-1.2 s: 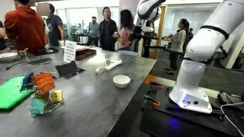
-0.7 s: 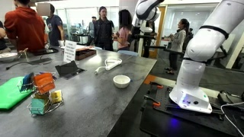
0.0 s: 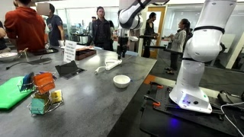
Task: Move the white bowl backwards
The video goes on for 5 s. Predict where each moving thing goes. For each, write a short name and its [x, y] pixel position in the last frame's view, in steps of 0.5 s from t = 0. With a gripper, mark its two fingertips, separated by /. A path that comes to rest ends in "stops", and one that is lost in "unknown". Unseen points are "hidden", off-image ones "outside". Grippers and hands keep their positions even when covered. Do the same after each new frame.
white bowl: [122, 81] [122, 81] [122, 81] [121, 81] [120, 80] [118, 79] [116, 76] [113, 73] stops
gripper: [123, 57]/[119, 59] [119, 64]/[117, 66] [120, 71]/[118, 74] [122, 76]/[121, 78] [122, 80]/[121, 81] [121, 78]/[120, 79] [118, 72]/[118, 72] [116, 72]/[116, 72] [115, 70]/[114, 71] [115, 61]/[111, 62] [117, 54]/[110, 56]

